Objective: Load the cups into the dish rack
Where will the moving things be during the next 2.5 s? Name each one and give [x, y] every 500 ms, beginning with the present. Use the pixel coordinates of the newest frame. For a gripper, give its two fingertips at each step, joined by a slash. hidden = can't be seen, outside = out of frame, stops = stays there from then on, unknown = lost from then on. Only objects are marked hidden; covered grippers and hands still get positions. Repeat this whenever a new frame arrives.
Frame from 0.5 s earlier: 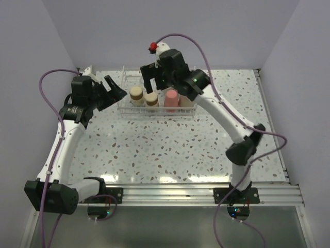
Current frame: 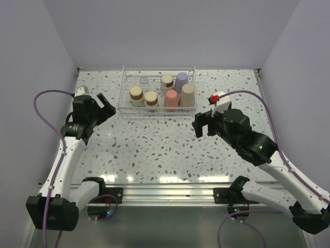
robot's left gripper: [99, 117]/[114, 108] [88, 135]/[105, 128] [95, 124]/[112, 121] [94, 121]/[112, 118] stops
robot's right gripper: [193, 122]/[212, 114] [199, 132]/[217, 124] [193, 137]/[210, 128] [192, 136]/[209, 128] [192, 133]/[209, 125] [192, 132]/[210, 124]

